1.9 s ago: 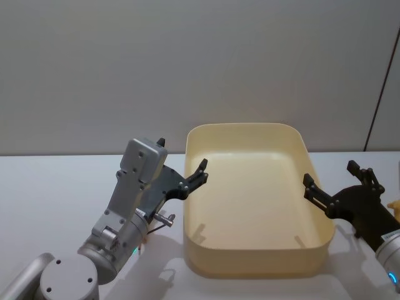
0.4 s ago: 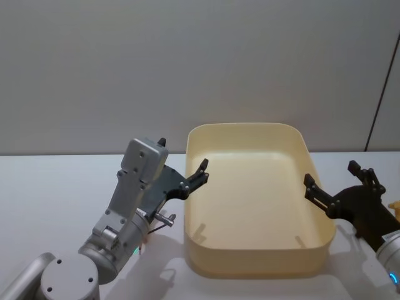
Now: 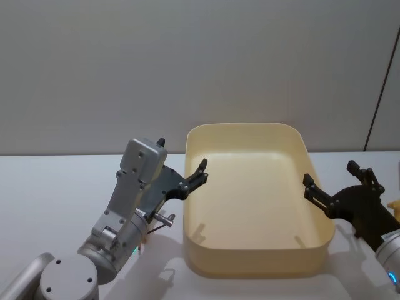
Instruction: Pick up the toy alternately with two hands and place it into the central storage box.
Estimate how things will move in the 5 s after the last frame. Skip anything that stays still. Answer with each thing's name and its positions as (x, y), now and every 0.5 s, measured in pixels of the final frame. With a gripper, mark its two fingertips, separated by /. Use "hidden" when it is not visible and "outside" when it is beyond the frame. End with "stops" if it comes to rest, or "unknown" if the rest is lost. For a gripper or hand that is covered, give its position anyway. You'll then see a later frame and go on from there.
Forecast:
tan toy lioness: (398, 222) (398, 222) (398, 222) (398, 222) (398, 222) (398, 222) (398, 222) (394, 222) (393, 219) (392, 199) (355, 184)
robot's right gripper: (307, 175)/(348, 162) (307, 175)/(348, 162) (335, 177)/(377, 164) (389, 196)/outside outside outside (380, 229)/outside (379, 227)/outside (387, 225)/outside (392, 209)/outside (348, 188)/(360, 181)

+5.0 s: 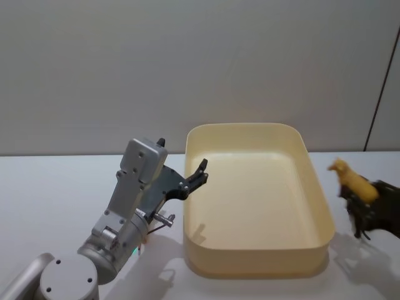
tan toy lioness: (355, 184) (319, 207) (283, 231) (266, 240) stops
black toy panther: (359, 213) (359, 213) (359, 213) (359, 213) (359, 213) (359, 213) (359, 213) (359, 213) (362, 206) (369, 189) (360, 170)
robot's right gripper: (348, 188)/(360, 181) (293, 176)/(309, 165) (286, 176)/(316, 156) (341, 173)/(377, 156) (379, 192)/outside (364, 207)/outside (352, 213)/(388, 200) (344, 212)/(374, 201) (348, 209)/(362, 204) (358, 202)/(370, 198) (364, 171)/(377, 165)

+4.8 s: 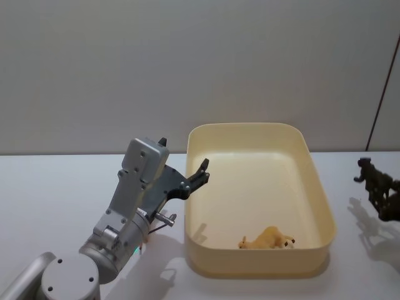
black toy panther: (374, 179) (338, 156) (285, 199) (273, 212) stops
orange toy tiger: (146, 212) (146, 212) (146, 212) (146, 212) (146, 212) (146, 212) (146, 212) (146, 212) (146, 212) (144, 207) (141, 201)
robot's left gripper: (160, 142)/(201, 162) (160, 142)/(201, 162) (160, 142)/(201, 162) (160, 142)/(201, 162) (160, 142)/(201, 162) (138, 159)/(180, 175) (125, 189)/(165, 202) (124, 207)/(162, 219) (122, 209)/(158, 218) (128, 210)/(152, 215) (131, 205)/(142, 208)
robot's right gripper: (367, 183)/(379, 178) (341, 159)/(353, 153) (293, 153)/(309, 144) (279, 156)/(308, 138) (321, 159)/(355, 143) (342, 161)/(378, 146) (348, 162)/(384, 147) stops

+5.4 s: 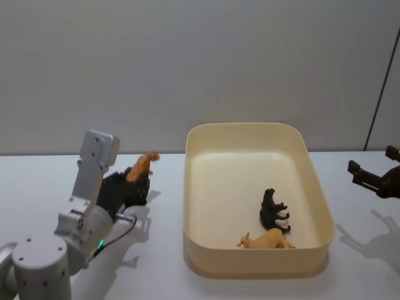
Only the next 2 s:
orange toy tiger: (141, 171) (166, 143) (199, 134) (224, 168) (229, 176)
robot's left gripper: (129, 176)/(141, 179) (149, 144)/(161, 148) (182, 133)/(193, 139) (209, 132)/(224, 144) (212, 129)/(239, 151)

